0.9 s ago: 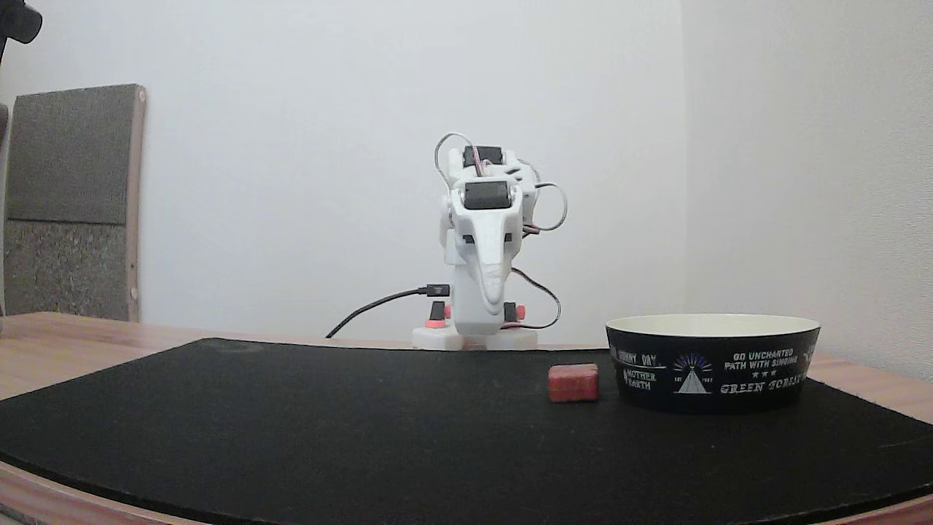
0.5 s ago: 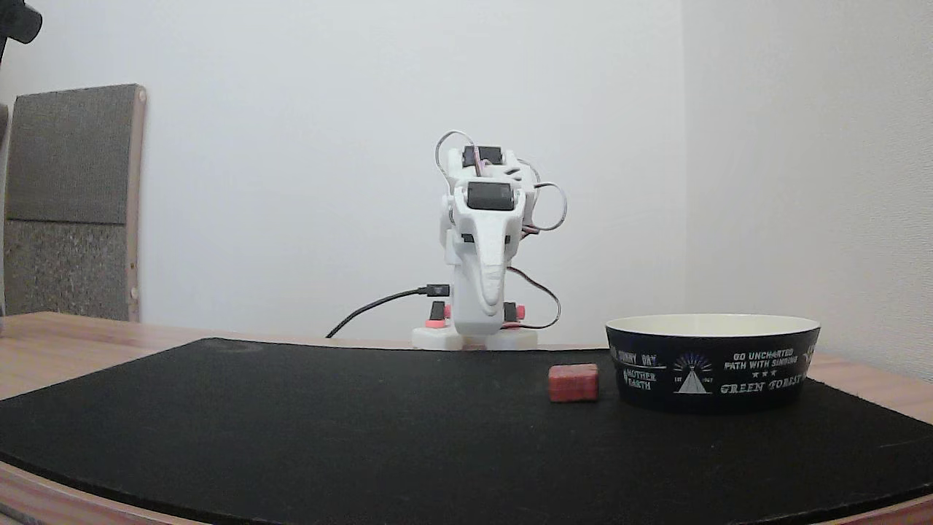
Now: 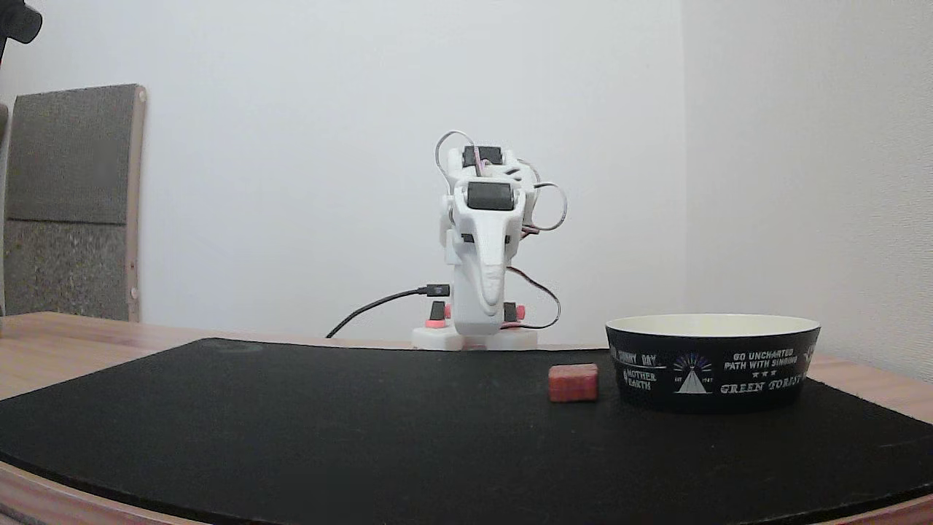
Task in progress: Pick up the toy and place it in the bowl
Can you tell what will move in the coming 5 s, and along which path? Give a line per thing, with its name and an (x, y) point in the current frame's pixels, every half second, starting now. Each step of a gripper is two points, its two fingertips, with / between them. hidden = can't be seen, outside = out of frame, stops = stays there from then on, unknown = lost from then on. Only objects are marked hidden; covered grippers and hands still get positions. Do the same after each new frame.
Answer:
small red block: (573, 384) (573, 384) (573, 384) (573, 384) (573, 384) (573, 384) (573, 384) (573, 384) (603, 340) (641, 285) hidden
white robot gripper: (491, 302)/(490, 312) (491, 302)/(490, 312) (490, 226)/(484, 312) (504, 257)/(504, 264) (534, 308)/(526, 316) (551, 359)/(536, 348) (566, 385)/(545, 368) (567, 391)/(551, 375) (600, 339)/(584, 343) (641, 274)/(623, 301) (610, 244)/(597, 274)

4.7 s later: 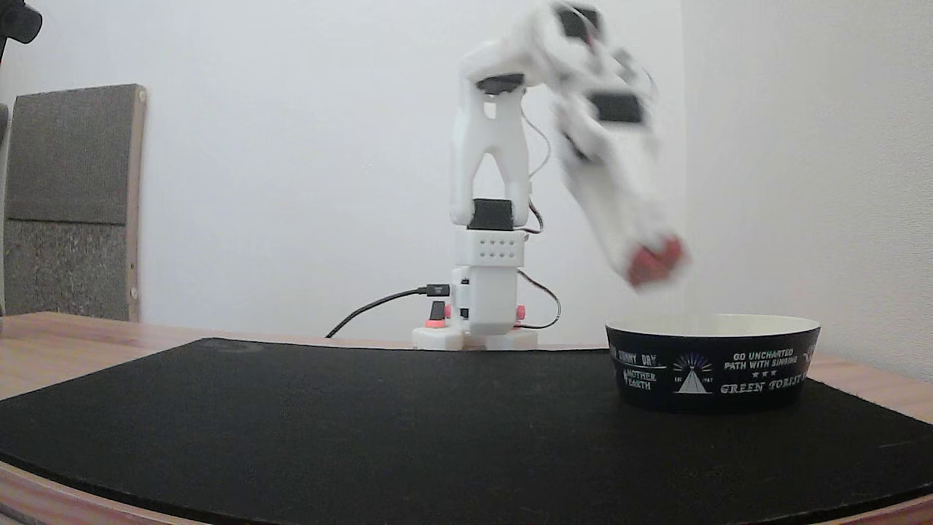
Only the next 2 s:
white robot gripper: (657, 248)/(639, 284) (579, 241)/(569, 267) (528, 246)/(525, 265) (519, 269)/(518, 287) (510, 293)/(510, 309)

